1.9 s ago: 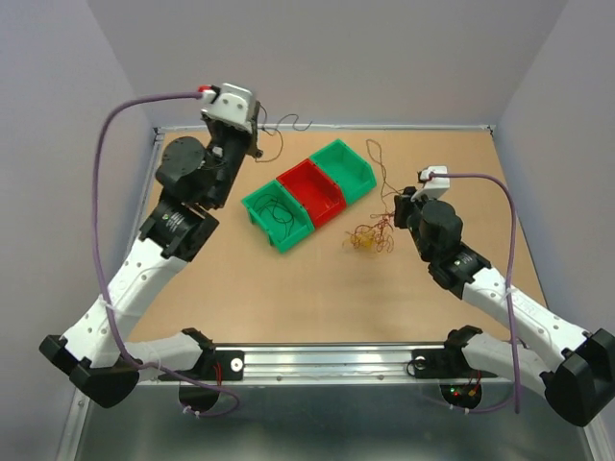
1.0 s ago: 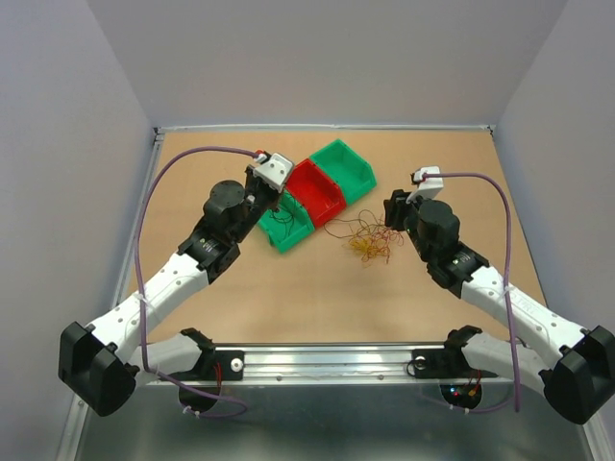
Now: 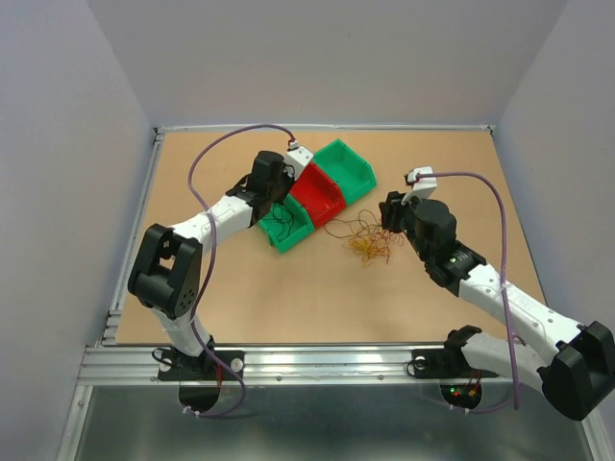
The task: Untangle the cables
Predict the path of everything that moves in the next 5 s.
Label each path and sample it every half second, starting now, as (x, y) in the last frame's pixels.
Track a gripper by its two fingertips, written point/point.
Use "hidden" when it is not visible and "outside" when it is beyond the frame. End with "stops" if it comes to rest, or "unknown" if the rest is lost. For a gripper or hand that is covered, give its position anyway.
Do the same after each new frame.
black cable: (355, 226) (355, 226) (355, 226) (351, 231) (350, 235) (360, 239) (361, 227) (362, 218) (368, 223) (374, 231) (379, 236)
yellow cable: (367, 245) (367, 245) (368, 247) (370, 248) (364, 243) (365, 237) (367, 222) (370, 208) (375, 212) (374, 211) (372, 207)
yellow cable: (367, 245) (367, 245) (368, 247) (370, 248) (364, 243) (366, 238) (367, 224) (371, 211) (376, 216) (376, 215) (374, 211)
red cable: (381, 236) (381, 236) (380, 239) (377, 244) (370, 244) (370, 242) (374, 230) (379, 221) (383, 229) (389, 245) (392, 254)
red cable: (378, 238) (378, 238) (377, 241) (376, 245) (368, 244) (368, 241) (371, 229) (376, 220) (380, 226) (385, 232) (387, 235)
robot's left gripper: (283, 185)/(283, 185) (278, 197)/(286, 204) (271, 182)/(286, 195) (275, 177)/(293, 194) (292, 194)/(305, 215) (317, 214)/(325, 236) (325, 211)/(334, 235) (336, 213)/(345, 236) (340, 201)/(350, 221) (360, 219)/(360, 219) (354, 216)/(360, 231)
robot's right gripper: (381, 202)/(394, 199) (370, 210)/(386, 206) (354, 228)/(372, 221) (353, 240)/(353, 240) (347, 226)/(347, 226) (356, 218)/(356, 218) (363, 198)/(363, 198) (374, 183)/(374, 183) (384, 190)/(384, 190) (376, 191)/(376, 191) (386, 188)/(386, 188)

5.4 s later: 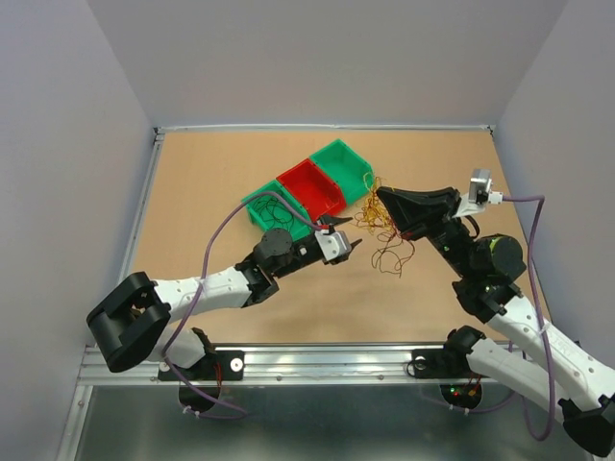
black cable: (383, 236) (365, 226) (360, 221) (355, 223) (326, 202) (299, 186) (280, 185) (279, 200) (279, 212) (281, 220) (283, 222)
yellow cable: (373, 206) (359, 199) (352, 191) (348, 183) (448, 200) (477, 210) (427, 209) (385, 209) (369, 216) (358, 222) (355, 224)
yellow cable: (375, 209) (361, 203) (354, 195) (351, 188) (449, 202) (477, 210) (427, 209) (385, 209) (370, 218) (359, 225) (356, 228)
red cable: (393, 250) (379, 241) (372, 232) (361, 228) (451, 246) (475, 252) (429, 244) (397, 241) (386, 244) (378, 246) (376, 248)
red cable: (387, 233) (372, 223) (366, 215) (361, 207) (452, 223) (478, 232) (433, 230) (397, 227) (382, 231) (372, 235) (370, 236)
robot's left gripper: (353, 219)/(362, 239) (357, 225)/(367, 247) (356, 219)/(367, 240) (359, 219)/(359, 219) (329, 194)/(329, 194) (310, 176)/(310, 176) (289, 177)/(289, 177) (277, 190)/(277, 190) (278, 199)/(278, 199) (268, 206)/(276, 215) (265, 193)/(278, 209)
robot's right gripper: (378, 186)/(378, 186) (364, 177)/(364, 177) (358, 170)/(358, 170) (352, 164)/(352, 164) (453, 166)/(453, 166) (494, 189)/(494, 189) (430, 183)/(430, 183) (369, 192)/(369, 192) (353, 202)/(353, 202) (340, 210)/(340, 210) (339, 211)/(339, 211)

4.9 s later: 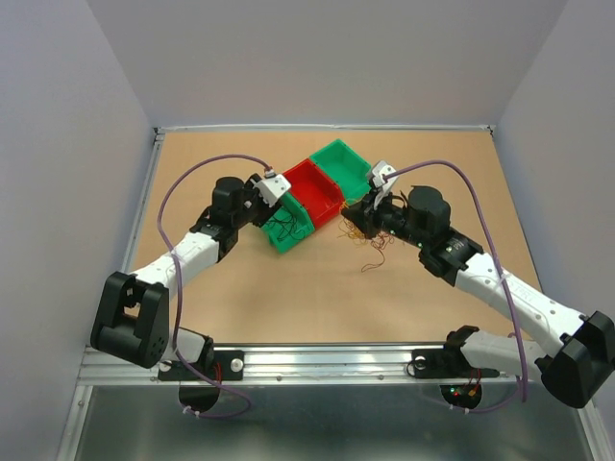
black cable: (283, 222) (283, 222) (283, 222) (282, 221) (278, 216) (275, 214) stops
yellow cable: (355, 224) (355, 224) (356, 223) (357, 223) (359, 221) (360, 219) (357, 209) (347, 207) (340, 200) (335, 184) (312, 181)
yellow cable: (356, 228) (356, 228) (357, 227) (359, 226) (360, 224) (361, 222) (359, 212) (350, 212) (353, 204) (387, 192) (464, 211)
red cable: (376, 248) (376, 248) (376, 247) (377, 246) (378, 244) (379, 243) (373, 235) (361, 234) (360, 218) (386, 195) (458, 218)
red cable: (370, 236) (370, 236) (371, 235) (372, 234) (374, 233) (374, 231) (369, 223) (357, 222) (350, 218) (350, 214) (348, 224)
robot's left gripper: (262, 192)/(275, 206) (287, 207)/(300, 236) (297, 223)/(306, 248) (301, 224)/(301, 224) (282, 214)/(282, 214) (271, 202)/(281, 215) (265, 176)/(289, 204) (315, 187)/(333, 219) (323, 206)/(323, 206) (297, 186)/(297, 186) (281, 178)/(281, 178)
robot's right gripper: (339, 211)/(339, 211) (339, 212)/(339, 212) (340, 211)/(340, 211) (341, 209)/(341, 209) (343, 207)/(343, 207) (346, 204)/(346, 204) (345, 193)/(345, 193) (341, 187)/(341, 187) (332, 194)/(332, 194) (409, 165)/(409, 165) (500, 198)/(500, 198)

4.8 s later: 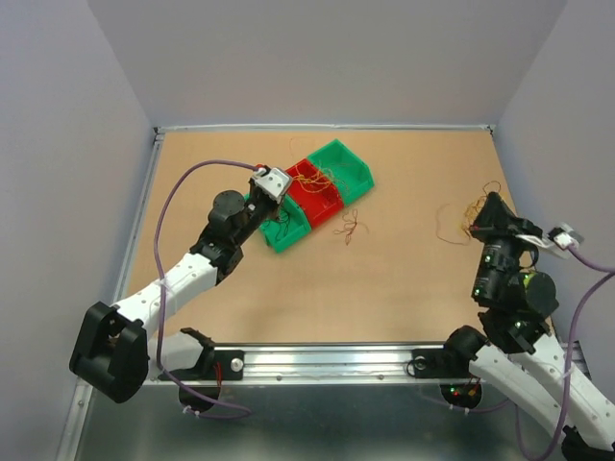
yellow cable: (312, 177) (311, 188) (313, 192) (312, 194) (313, 186) (320, 175) (312, 184) (313, 185) (324, 181) (317, 191) (318, 195)
yellow cable: (476, 211) (448, 209) (342, 244) (332, 243) stops
red cable: (465, 219) (447, 217) (344, 236) (340, 233) (351, 213) (387, 183) (387, 211) (380, 243) (378, 271) stops
robot's left gripper: (289, 182)/(289, 182) (287, 180)/(287, 180) (294, 184)/(294, 184) (295, 185)/(295, 185) (286, 178)/(286, 178) (258, 166)/(258, 166) (273, 166)/(273, 166) (278, 142)/(278, 142) (291, 132)/(291, 132) (291, 151)/(291, 151) (295, 175)/(295, 175)
robot's right gripper: (489, 189)/(489, 189) (438, 188)/(445, 188) (338, 215)/(356, 194) (315, 217)/(324, 200) (329, 188)/(329, 188) (449, 183)/(449, 183) (422, 189)/(422, 189) (382, 205)/(397, 197) (364, 215)/(387, 198) (363, 214)/(386, 197) (356, 211)/(380, 195)

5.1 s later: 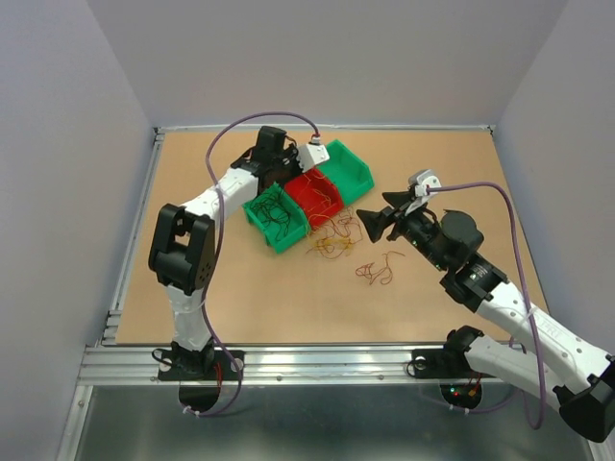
joined green-red-green bins: (307, 196) (300, 201) (298, 203) stops
black cable: (274, 214) (266, 220) (263, 222) stops
black cable: (273, 210) (265, 216) (262, 218) stops
yellow cable: (318, 195) (312, 204) (310, 207) (310, 208) (310, 209) (309, 209) (309, 208) (307, 206) (304, 202) stops
robot's left gripper: (296, 172)/(296, 172) (298, 195)/(298, 195) (289, 183)/(289, 183) (286, 191)/(286, 191) (280, 187)/(280, 187) (284, 187)/(284, 189) (285, 169)/(284, 188) (268, 147)/(290, 175) (266, 182)/(293, 204) (260, 175)/(289, 197) (258, 173)/(287, 195)
robot's right gripper: (355, 209)/(379, 194) (356, 206)/(380, 192) (359, 204)/(382, 191) (351, 198)/(375, 186) (351, 198)/(375, 186) (351, 197)/(376, 185) (353, 196)/(379, 184) (347, 200)/(374, 185) (327, 222)/(339, 210) (316, 230)/(326, 219) (320, 230)/(327, 223)

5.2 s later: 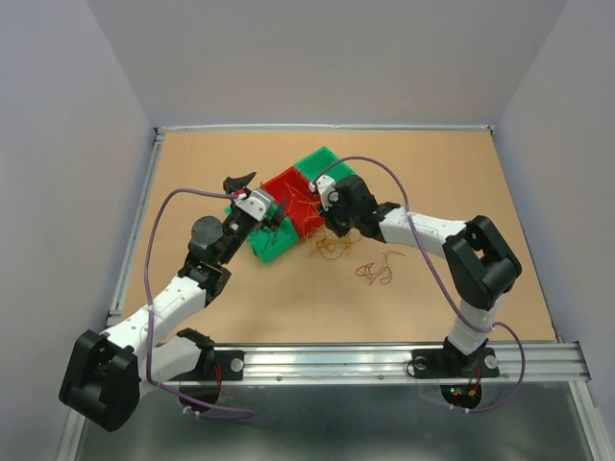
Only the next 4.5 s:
yellow cable: (331, 244) (331, 242) (331, 240) (332, 231) (332, 224) (336, 219) (374, 204) (415, 192) (378, 213) (349, 229)
red cable: (378, 271) (378, 271) (378, 271) (378, 271) (378, 271) (378, 271) (385, 267) (396, 260) stops
robot's left gripper: (257, 173)/(287, 194) (279, 185)/(302, 212) (298, 203)/(311, 239) (308, 220)/(314, 238) (318, 216)/(324, 230) (325, 219)/(325, 219) (319, 205)/(319, 205) (303, 199)/(303, 199) (322, 210)/(331, 236) (328, 214)/(337, 238)
robot's right gripper: (325, 226)/(325, 226) (335, 226)/(335, 226) (340, 226)/(340, 226) (343, 216)/(343, 216) (341, 213)/(341, 213) (343, 210)/(343, 210) (380, 198)/(380, 198) (427, 190)/(427, 190) (377, 202)/(377, 202) (359, 206)/(359, 206)

